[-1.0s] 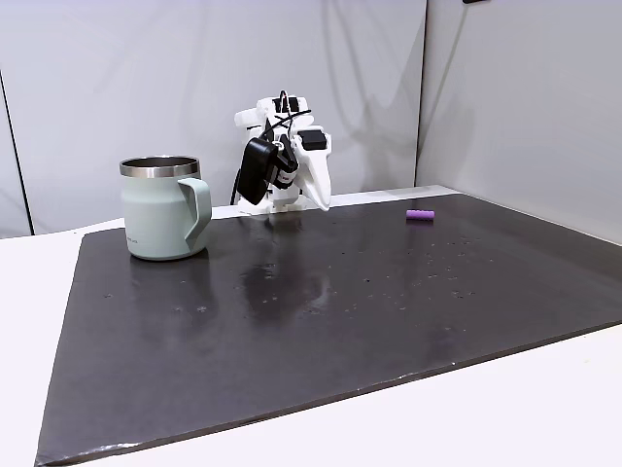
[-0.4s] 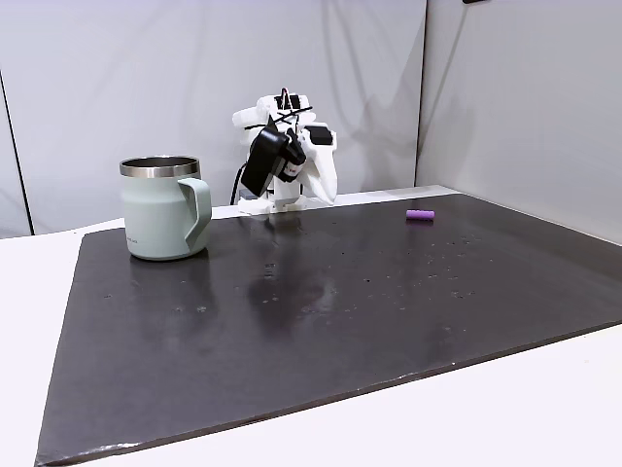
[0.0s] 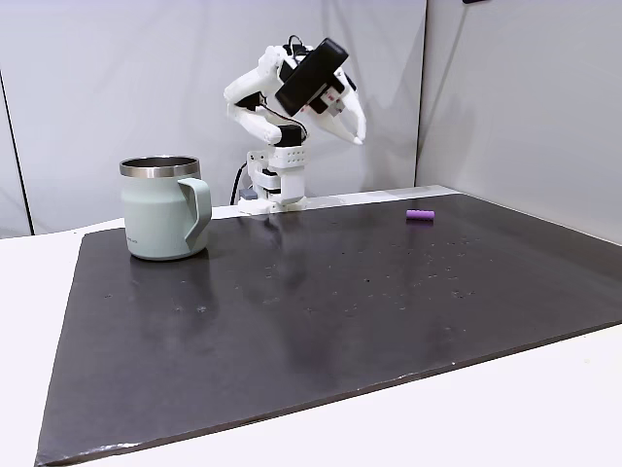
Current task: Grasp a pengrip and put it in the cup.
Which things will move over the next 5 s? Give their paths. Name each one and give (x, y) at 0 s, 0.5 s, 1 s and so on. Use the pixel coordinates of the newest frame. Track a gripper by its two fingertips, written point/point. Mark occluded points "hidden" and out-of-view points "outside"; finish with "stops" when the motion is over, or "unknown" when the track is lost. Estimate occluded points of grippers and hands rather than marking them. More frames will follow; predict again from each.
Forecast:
purple pen grip: (420, 215) (420, 215) (420, 215) (420, 215) (420, 215) (420, 215) (420, 215) (423, 217) (421, 209) (355, 125) (210, 75)
white robot gripper: (358, 143)/(363, 141) (417, 105)/(415, 106) (426, 114)/(424, 115) (421, 161)/(419, 163) (418, 200)/(415, 203) (421, 204)/(415, 209) (422, 210)/(415, 217) (425, 218)/(419, 223) (422, 212)/(418, 215) (359, 125)/(349, 131) (205, 77)/(216, 78)

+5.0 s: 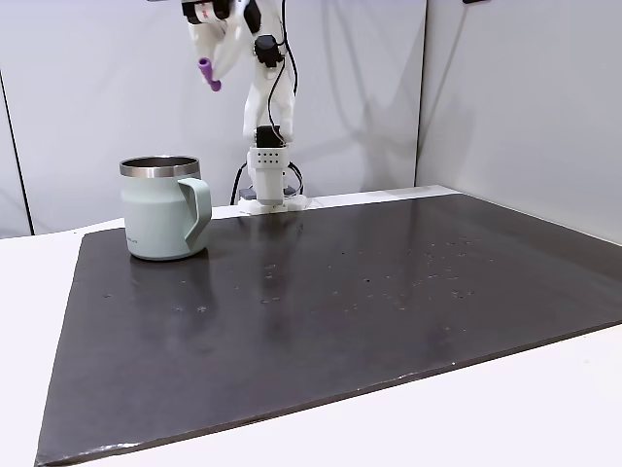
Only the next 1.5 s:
purple pen grip: (210, 75) (160, 107) (157, 118) hidden
white robot gripper: (205, 77)/(216, 78) (157, 109)/(165, 111) (154, 121)/(162, 122) (155, 124)/(190, 121)

